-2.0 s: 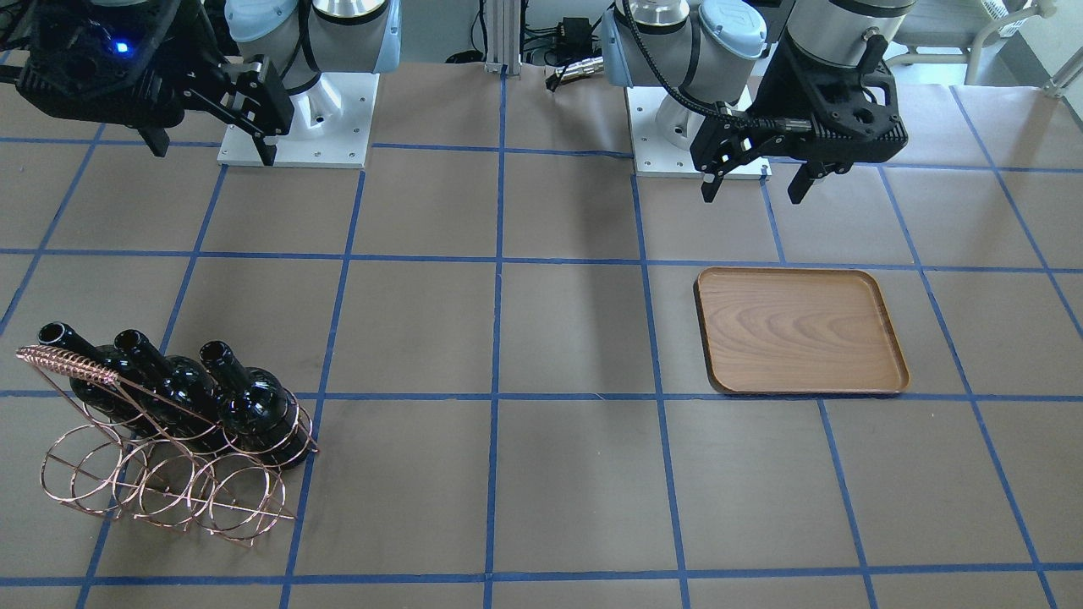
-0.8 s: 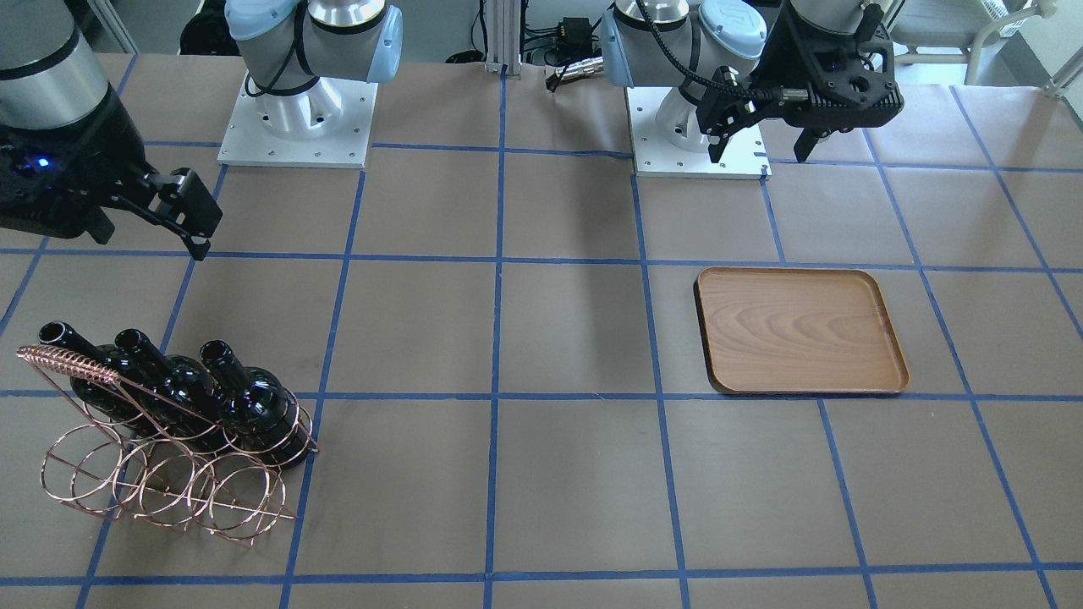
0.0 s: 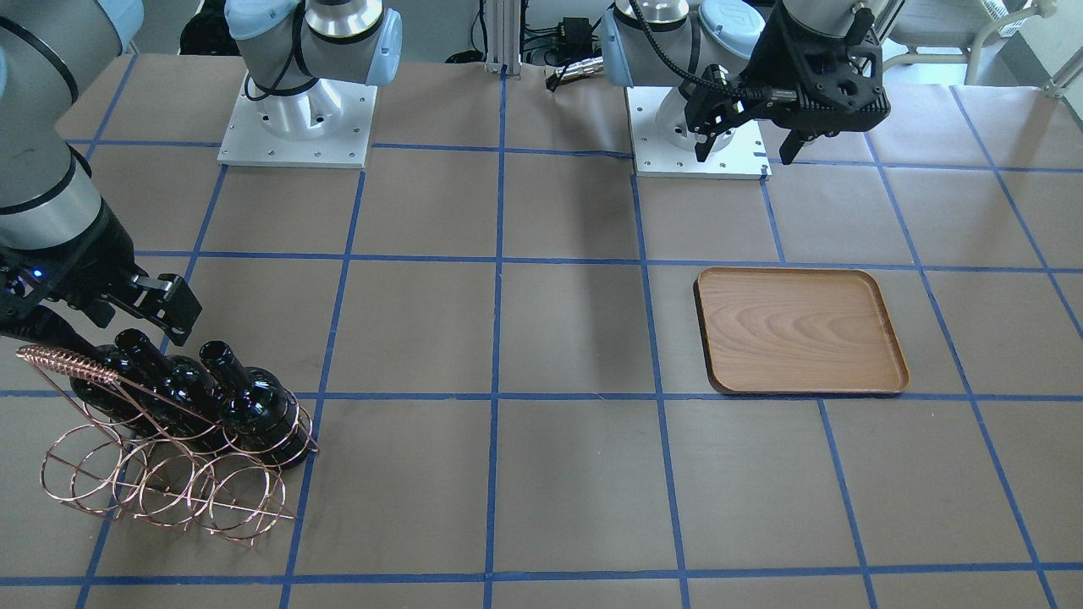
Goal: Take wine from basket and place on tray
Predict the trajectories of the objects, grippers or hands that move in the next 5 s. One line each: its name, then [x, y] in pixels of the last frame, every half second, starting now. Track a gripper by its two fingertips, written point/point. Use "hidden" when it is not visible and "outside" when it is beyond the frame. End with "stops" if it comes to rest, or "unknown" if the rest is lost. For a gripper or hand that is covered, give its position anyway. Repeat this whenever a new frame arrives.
dark wine bottle: [181, 392] [181, 392] [181, 392] [173, 384] [164, 365] [296, 329] [428, 292] [532, 266] [554, 267] [575, 269] [572, 264]
robot's left gripper: [779, 160]/[702, 158] [780, 160]/[703, 158] [780, 159]/[703, 157] [779, 158]/[702, 157] [786, 158]/[708, 157] [787, 158]/[710, 158] [789, 158]/[712, 158] [799, 158]/[721, 159] [815, 161]/[736, 161] stops
robot's right gripper: [181, 336]/[107, 319] [177, 362]/[114, 346] [176, 373]/[124, 359] [170, 358]/[142, 351] [132, 329]/[101, 322] [229, 223]/[195, 217] [425, 197]/[397, 189] [556, 240]/[532, 232] [585, 246]/[563, 237] [592, 237]/[570, 228] [586, 232]/[565, 223]

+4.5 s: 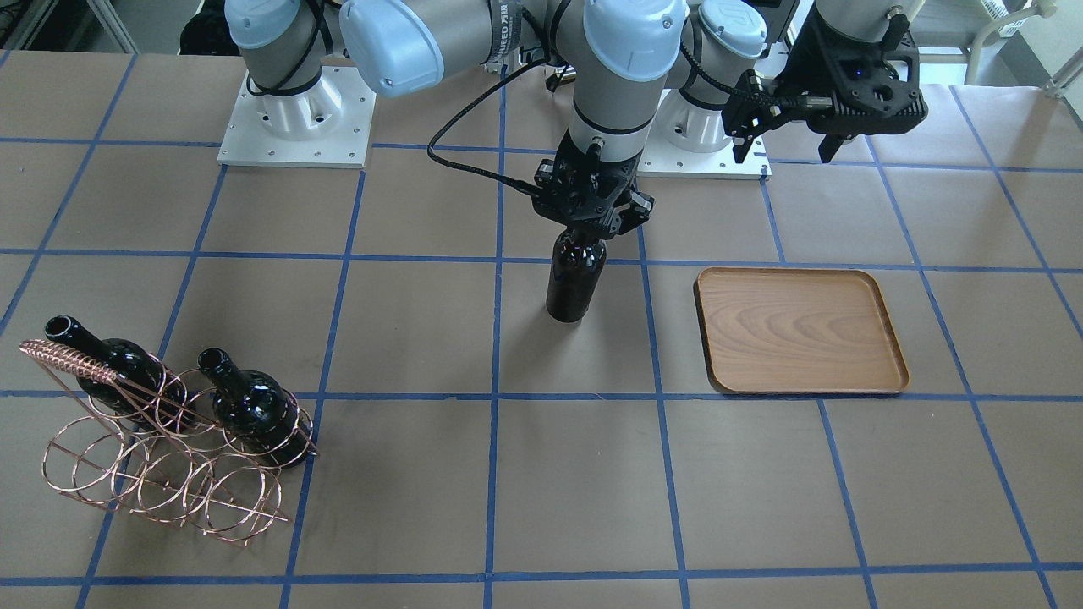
robot's left gripper: [818, 158]/[740, 159] [818, 159]/[739, 159] [820, 158]/[741, 159] [817, 152]/[737, 153] [730, 145]/[650, 137] [655, 151]/[583, 134] [626, 187]/[557, 172] [607, 210]/[546, 197] [601, 217]/[548, 205] stops
robot's right gripper: [592, 237]/[570, 228] [586, 232]/[565, 223] [592, 235]/[544, 217] [432, 220]/[349, 207] [305, 164]/[209, 153] [311, 192]/[213, 186] [321, 197]/[226, 193] [313, 195]/[221, 191] [309, 194]/[216, 189] stops

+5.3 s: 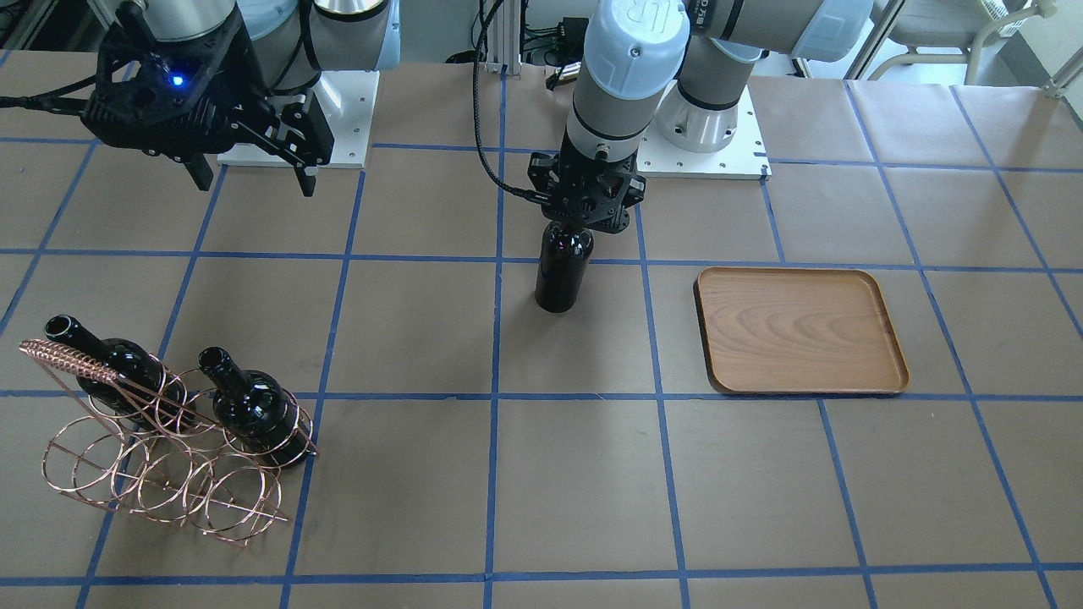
dark wine bottle: [565, 257] [651, 278] [749, 300] [815, 311] [834, 308] stops
robot's left gripper: [587, 215]/[564, 210] [647, 218]/[622, 216] [799, 245]/[772, 244] [873, 259]/[847, 257] [879, 262]/[856, 260] [881, 260]/[857, 258] [903, 257]/[848, 255] [934, 215]/[860, 219] [873, 160]/[791, 167] [774, 142]/[690, 140] [759, 141]/[677, 136]

